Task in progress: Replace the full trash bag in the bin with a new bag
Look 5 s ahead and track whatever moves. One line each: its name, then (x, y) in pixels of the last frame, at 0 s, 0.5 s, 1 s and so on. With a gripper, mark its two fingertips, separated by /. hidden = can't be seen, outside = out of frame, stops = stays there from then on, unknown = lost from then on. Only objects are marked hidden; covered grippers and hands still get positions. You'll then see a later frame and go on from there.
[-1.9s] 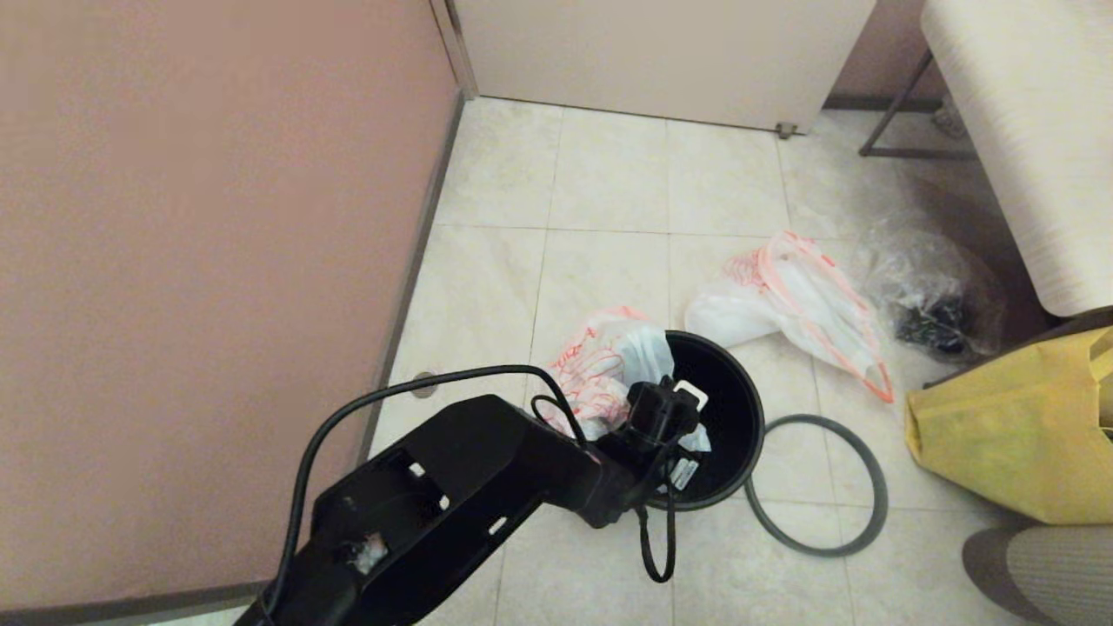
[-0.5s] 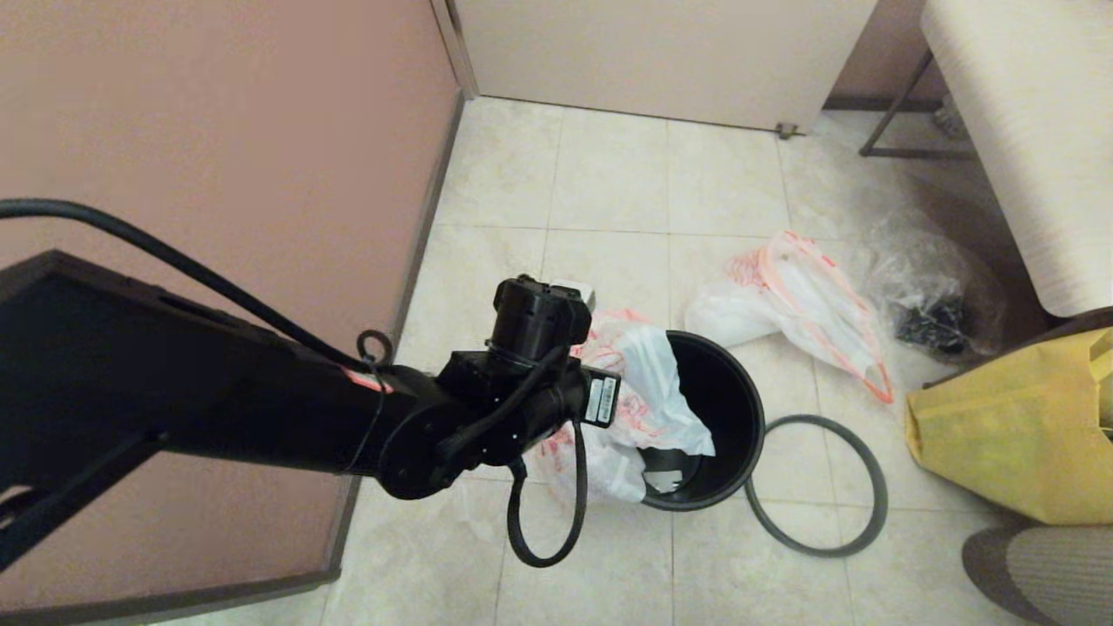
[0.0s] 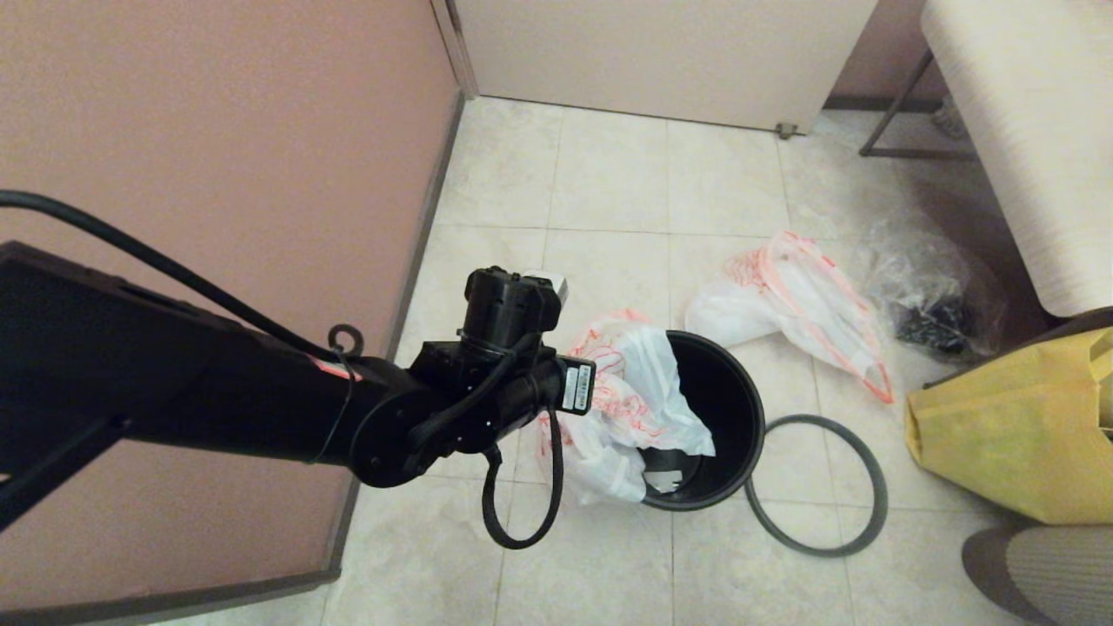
white plastic bag with red print: (619, 410) (619, 410) (619, 410) (619, 410) (619, 410) (619, 410) (619, 410) (606, 422) (588, 468) (567, 487) (558, 463)
black round trash bin: (671, 419) (671, 419) (671, 419) (671, 419) (671, 419) (671, 419) (671, 419) (654, 434) (633, 454) (610, 449) (602, 420)
robot's left gripper: (569, 363)/(570, 363) (564, 348)/(565, 349) (566, 346)/(567, 346) (564, 342)/(565, 343) (552, 326)/(553, 327) (546, 318)/(547, 318) (544, 313)/(546, 313) (542, 308)/(543, 308) (537, 307)/(538, 307) stops
robot's right gripper: outside outside outside outside (879, 399)/(883, 398) (769, 441)/(820, 432) (733, 452)/(799, 444) (740, 452)/(757, 450) (718, 448)/(724, 447) (689, 413)/(695, 411) (678, 382)/(683, 381)

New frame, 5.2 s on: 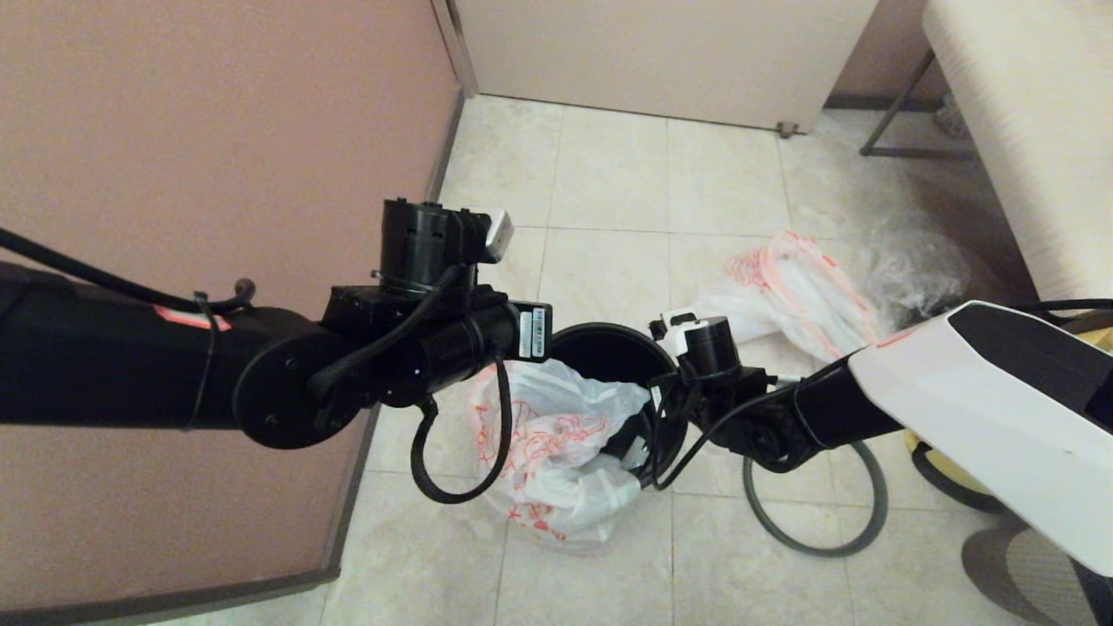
robot's left gripper: (532, 314)/(533, 314) (530, 311)/(532, 311) (513, 387)/(514, 387) (489, 486)/(491, 486) (488, 540)/(499, 544) (448, 525)/(490, 548) (455, 469)/(503, 501) (466, 479)/(513, 509) (473, 472)/(519, 492) (491, 449)/(536, 464) (495, 451)/(541, 468)
robot's right gripper: (675, 373)/(680, 371) (658, 369)/(689, 361) (684, 404)/(741, 390) (746, 412)/(748, 412) (756, 404)/(758, 404) (749, 404)/(750, 404) (737, 396)/(739, 395) (726, 387)/(727, 387) (712, 382)/(714, 382) (696, 384)/(697, 384) (694, 386)/(696, 385)

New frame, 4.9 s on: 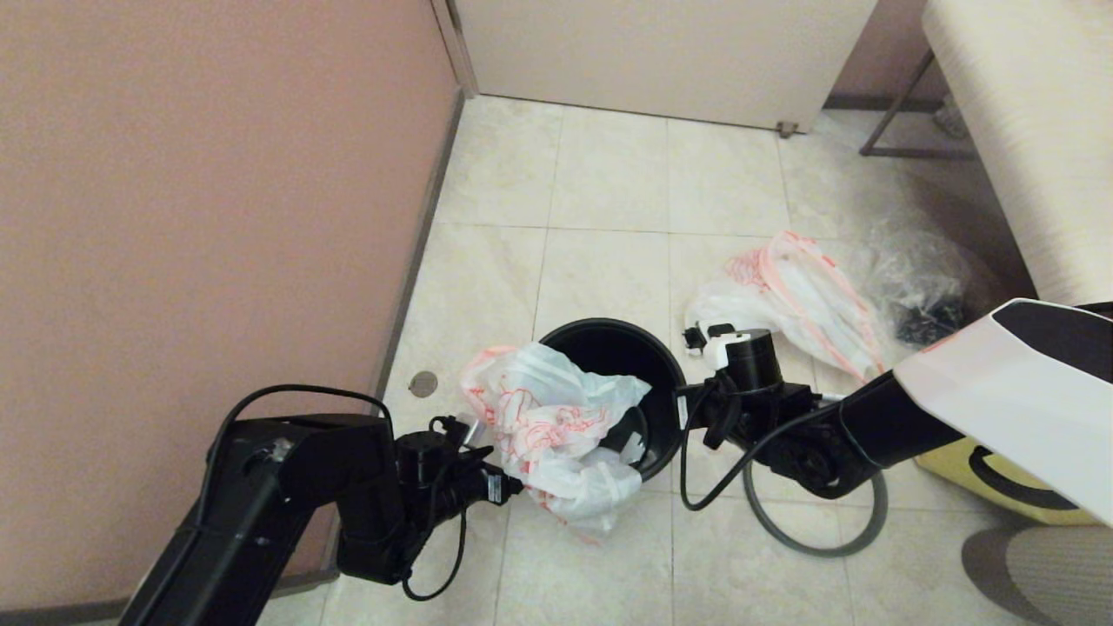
robot's left gripper: (494, 451)/(540, 467) (503, 450)/(547, 469) (507, 449)/(551, 465) (507, 460)/(553, 481) (484, 482)/(526, 508) (482, 463)/(484, 464) (476, 442)/(477, 442) (487, 446)/(488, 446) stops
robot's right gripper: (695, 385)/(696, 385) (690, 384)/(691, 383) (685, 388)/(686, 388) (680, 406)/(682, 406) (681, 454)/(683, 454) (631, 502)/(636, 501) (609, 553)/(650, 538) (599, 578)/(634, 532) (582, 558)/(617, 508) (581, 532)/(617, 484) (588, 525)/(608, 499)

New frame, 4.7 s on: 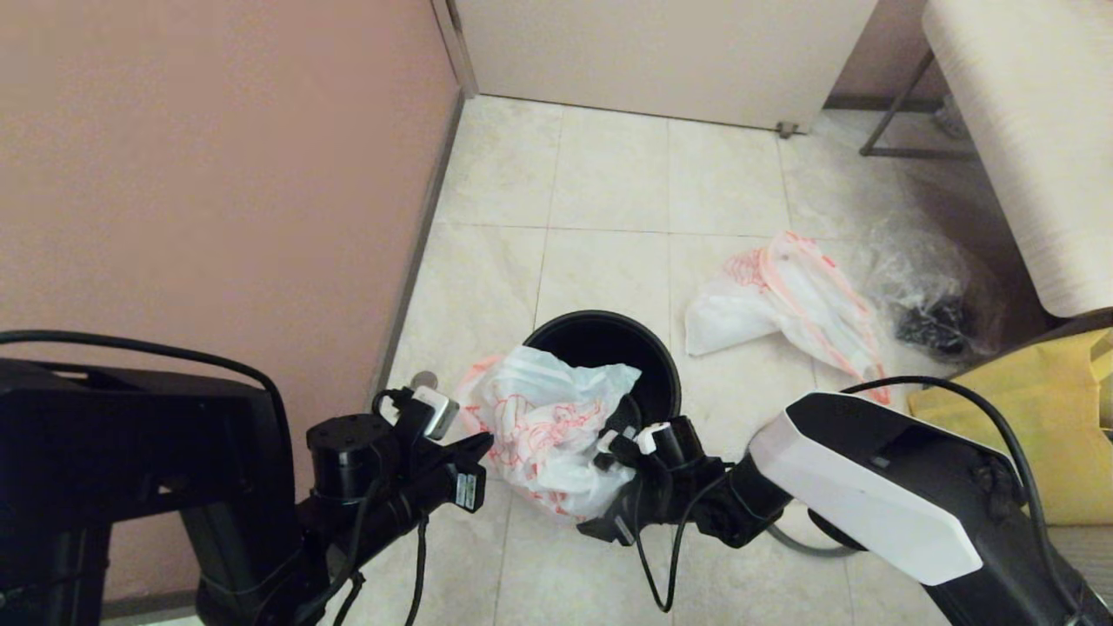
white plastic bag with red print: (551, 431) (550, 444) (551, 466) (558, 443) (562, 416) (562, 401) (562, 398) (563, 380) (563, 340) stops
black round trash bin: (598, 395) (598, 395) (598, 395) (596, 395) (596, 395) (596, 395) (596, 395) (599, 385) (587, 359) (584, 348) (587, 348)
robot's left gripper: (489, 440)/(490, 441) (488, 440)/(489, 441) (488, 444)/(489, 445) (484, 440)/(485, 440) (484, 434)/(486, 435) (492, 433)/(493, 433) (516, 437)/(517, 438) (485, 490)/(514, 519) (459, 460)/(507, 503) (450, 440)/(506, 486) (442, 430)/(503, 476)
robot's right gripper: (579, 525)/(611, 484) (606, 531)/(606, 531) (601, 538)/(602, 537) (592, 432)/(593, 431) (600, 355)/(601, 355) (616, 340)/(618, 340) (621, 335)/(622, 335) (624, 313)/(625, 313) (629, 312)/(630, 313) (627, 334)/(628, 335) (612, 329)/(635, 341)

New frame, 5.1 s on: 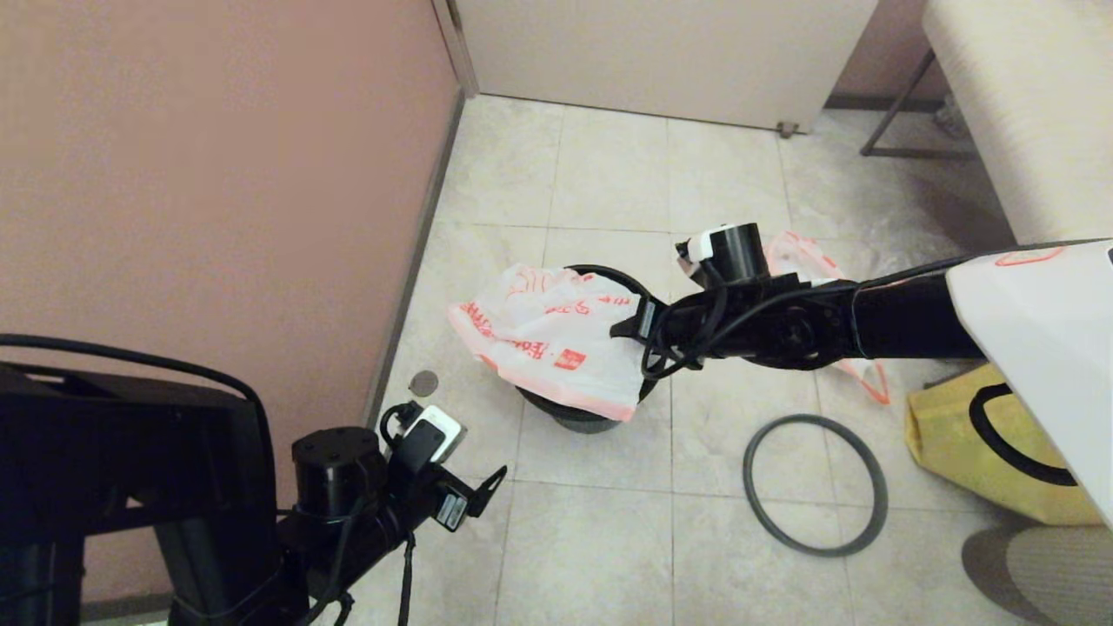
robot's left gripper: (442, 427)/(503, 472) (428, 402)/(493, 441) (428, 384)/(496, 407) (457, 391)/(516, 385) (456, 374)/(509, 361) (483, 345)/(506, 338) (497, 362)/(498, 361) (482, 378)/(493, 375) (470, 353)/(505, 342) (486, 344)/(514, 335) (502, 337)/(503, 337)
robot's right gripper: (612, 328)/(639, 342) (629, 367)/(675, 388) (676, 402)/(677, 402) (678, 385)/(680, 386) (678, 381)/(679, 382) (683, 368)/(684, 369) (689, 365)/(690, 366) (690, 373)/(691, 374) (687, 377)/(688, 377) (688, 382)/(689, 383) (678, 411)/(679, 412)

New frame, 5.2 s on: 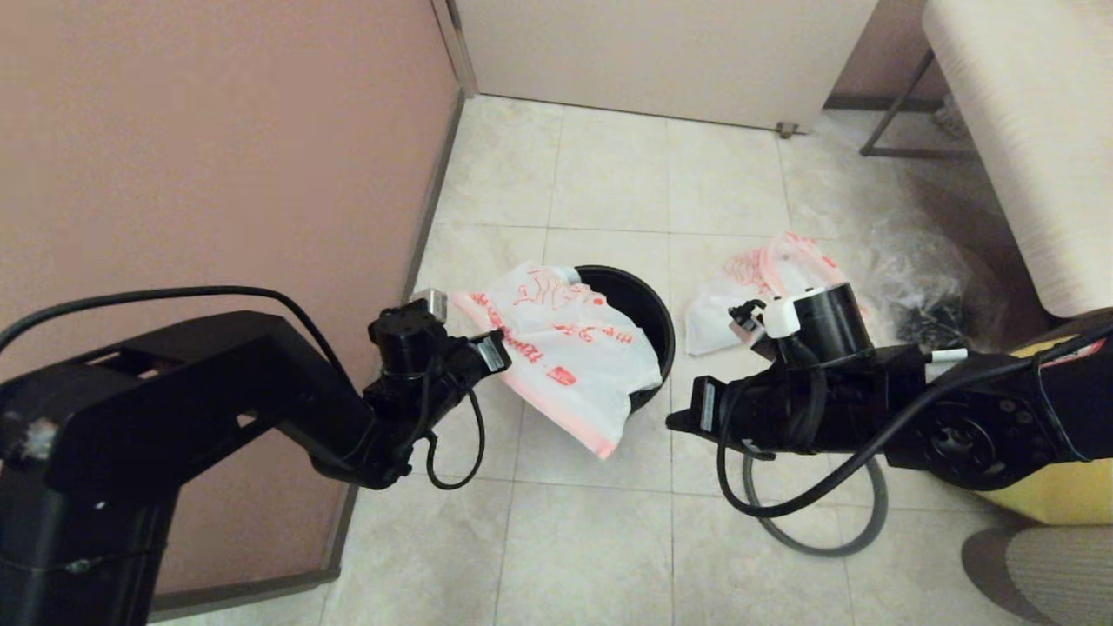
white plastic bag with red print: (565, 351) (571, 354) (577, 344) (568, 331) (569, 325) (570, 322) (570, 320) (579, 323) stops
robot's left gripper: (502, 335)/(503, 335) (513, 330)/(514, 330) (529, 294)/(530, 294) (553, 262)/(554, 262) (566, 245)/(567, 245) (571, 237)/(572, 237) (571, 232)/(572, 232) (581, 240)/(582, 239) (583, 229)/(587, 228) (545, 298)/(588, 281) (480, 356)/(533, 322)
robot's right gripper: (670, 419)/(671, 420) (654, 421)/(655, 421) (629, 393)/(630, 393) (598, 383)/(628, 375) (583, 382)/(641, 362) (591, 378)/(660, 358) (593, 363)/(659, 348) (645, 341)/(647, 340) (659, 323)/(661, 322) stops

